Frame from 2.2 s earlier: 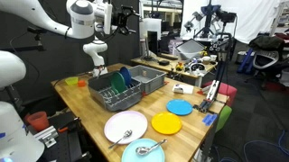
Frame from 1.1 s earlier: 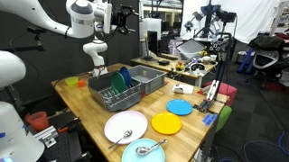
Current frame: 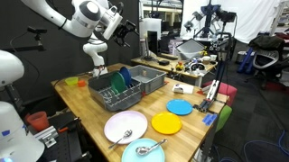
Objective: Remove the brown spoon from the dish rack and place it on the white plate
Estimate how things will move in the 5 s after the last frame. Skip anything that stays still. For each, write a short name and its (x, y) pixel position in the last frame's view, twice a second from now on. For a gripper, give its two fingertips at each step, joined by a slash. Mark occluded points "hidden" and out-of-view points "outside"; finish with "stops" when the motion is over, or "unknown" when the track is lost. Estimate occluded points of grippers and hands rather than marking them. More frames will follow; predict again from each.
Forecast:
gripper: (138, 34)/(130, 45) (128, 44)/(119, 52) (127, 44)/(118, 52) (114, 51)/(104, 58) (106, 56)/(97, 62) (105, 57)/(96, 62) (104, 57)/(95, 62) (103, 59)/(95, 64) (105, 62)/(97, 66) (104, 63)/(95, 66) (103, 64)/(95, 67)

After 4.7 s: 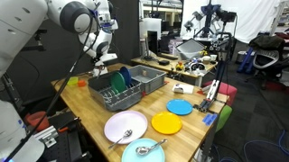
brown wooden spoon: (98, 76) (98, 76) (98, 76) (98, 77) (99, 75) (105, 68) (111, 60) (119, 52) (128, 47) (130, 50) (126, 65)
gripper: (103, 63)/(95, 66) (103, 65)/(95, 68) (102, 66)/(97, 68) (102, 67)/(101, 67) (102, 66)/(101, 66) (103, 58)/(102, 59) (108, 48)/(107, 49) (116, 40)/(115, 41) (123, 32)/(122, 33) (126, 36)/(125, 37) (123, 53)/(121, 54)

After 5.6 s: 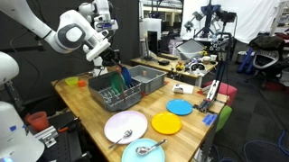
brown wooden spoon: (121, 82) (115, 89) (115, 89) (114, 89) (112, 97) (112, 98) (113, 97) (113, 97) (116, 98) (117, 99) (119, 100)
gripper: (122, 66)/(120, 67) (119, 73)/(117, 74) (118, 73)/(117, 74) (118, 74)/(117, 75) (120, 83)/(118, 83) (122, 84)/(121, 84) (123, 84)/(122, 84) (123, 84)/(122, 84) (128, 85)/(126, 85) (128, 87)/(127, 87) (130, 88)/(128, 88)

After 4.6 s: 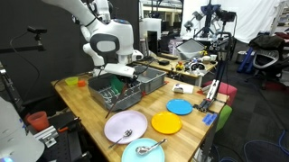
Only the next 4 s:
brown wooden spoon: (117, 99) (119, 100) (119, 102) (119, 106) (119, 110) (119, 113) (118, 117) (117, 121) (116, 124)
gripper: (129, 88)/(127, 88) (130, 88)/(128, 88) (130, 90)/(128, 89) (132, 95)/(130, 94) (131, 99)/(129, 99) (133, 104)/(131, 103) (134, 110)/(133, 109) (133, 112)/(132, 111) (137, 114)/(130, 109)

